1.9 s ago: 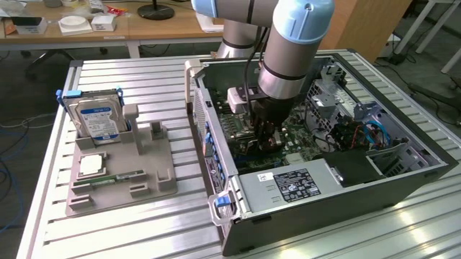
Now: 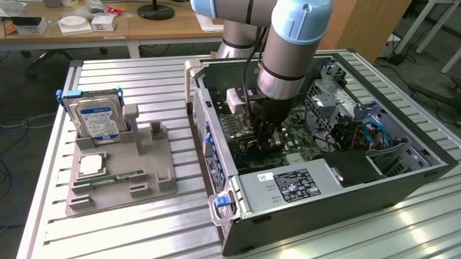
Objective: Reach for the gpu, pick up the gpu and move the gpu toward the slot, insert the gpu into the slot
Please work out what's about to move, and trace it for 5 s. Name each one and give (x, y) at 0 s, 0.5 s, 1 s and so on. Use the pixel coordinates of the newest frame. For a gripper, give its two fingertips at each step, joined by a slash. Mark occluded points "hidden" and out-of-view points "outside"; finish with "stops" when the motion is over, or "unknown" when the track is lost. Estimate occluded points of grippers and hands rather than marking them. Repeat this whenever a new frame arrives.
graphics card: (261, 162) (261, 163) (261, 163) (261, 163) (260, 164) (260, 164) (260, 163) (261, 159) (261, 155) (261, 152) (261, 149)
gripper: (255, 147)/(258, 152) (255, 147)/(257, 153) (254, 147)/(257, 153) (254, 148)/(257, 153) (254, 148)/(257, 153) (254, 148)/(257, 153) (254, 146)/(258, 153) (255, 143)/(259, 151) (256, 140)/(260, 148) (257, 136)/(261, 145) (257, 135)/(261, 144)

